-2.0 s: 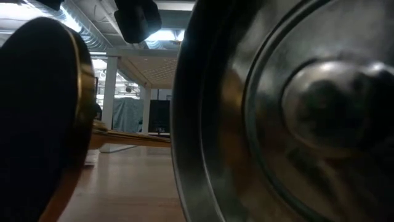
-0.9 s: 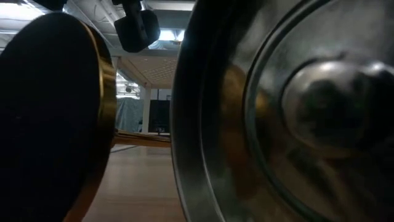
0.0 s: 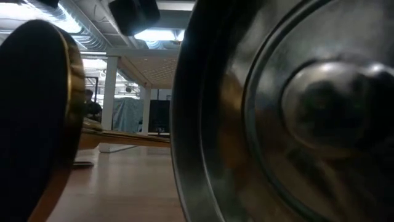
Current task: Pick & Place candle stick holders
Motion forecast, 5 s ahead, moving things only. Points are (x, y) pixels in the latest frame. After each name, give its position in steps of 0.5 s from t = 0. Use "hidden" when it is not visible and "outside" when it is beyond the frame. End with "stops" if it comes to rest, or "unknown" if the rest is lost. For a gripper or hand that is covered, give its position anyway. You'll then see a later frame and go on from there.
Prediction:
gold candlestick holder: (90, 129) (84, 130) (78, 131) (75, 132) (76, 132) (80, 131) (83, 131) (83, 131) (81, 131) (78, 131) (77, 131)

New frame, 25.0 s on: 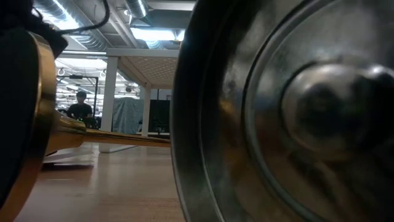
gold candlestick holder: hidden hidden hidden (31, 10) (78, 7) (110, 5) (130, 6) (141, 14) (151, 21) (156, 25) (156, 26)

